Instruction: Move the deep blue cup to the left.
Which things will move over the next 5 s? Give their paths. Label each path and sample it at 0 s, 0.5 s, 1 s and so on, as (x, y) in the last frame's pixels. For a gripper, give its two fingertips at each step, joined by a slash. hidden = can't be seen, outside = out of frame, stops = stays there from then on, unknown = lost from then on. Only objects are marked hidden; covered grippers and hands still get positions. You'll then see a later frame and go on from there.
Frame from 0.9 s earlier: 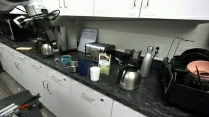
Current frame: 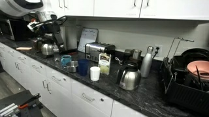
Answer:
black robot gripper: (63, 52)/(64, 50) (73, 53)/(74, 51) (77, 54)/(78, 52) (79, 56)/(80, 53) (82, 58)/(83, 56) (84, 61)/(85, 58) (84, 63)/(85, 60) (81, 64)/(84, 61) (81, 66)/(83, 63) (82, 65)/(83, 64) (82, 64)/(83, 63)

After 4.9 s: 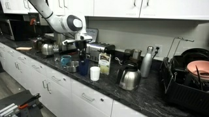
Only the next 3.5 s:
deep blue cup: (84, 67) (84, 66) (83, 60) (81, 55) (79, 50) (75, 51) (71, 53) (71, 54)
black robot gripper: (82, 64)/(83, 63) (82, 64)/(83, 63) (81, 58)/(82, 58) (80, 52)/(81, 52) (79, 47)/(79, 47) (75, 49)/(76, 48) (72, 51)/(73, 51) (73, 52)/(74, 51)

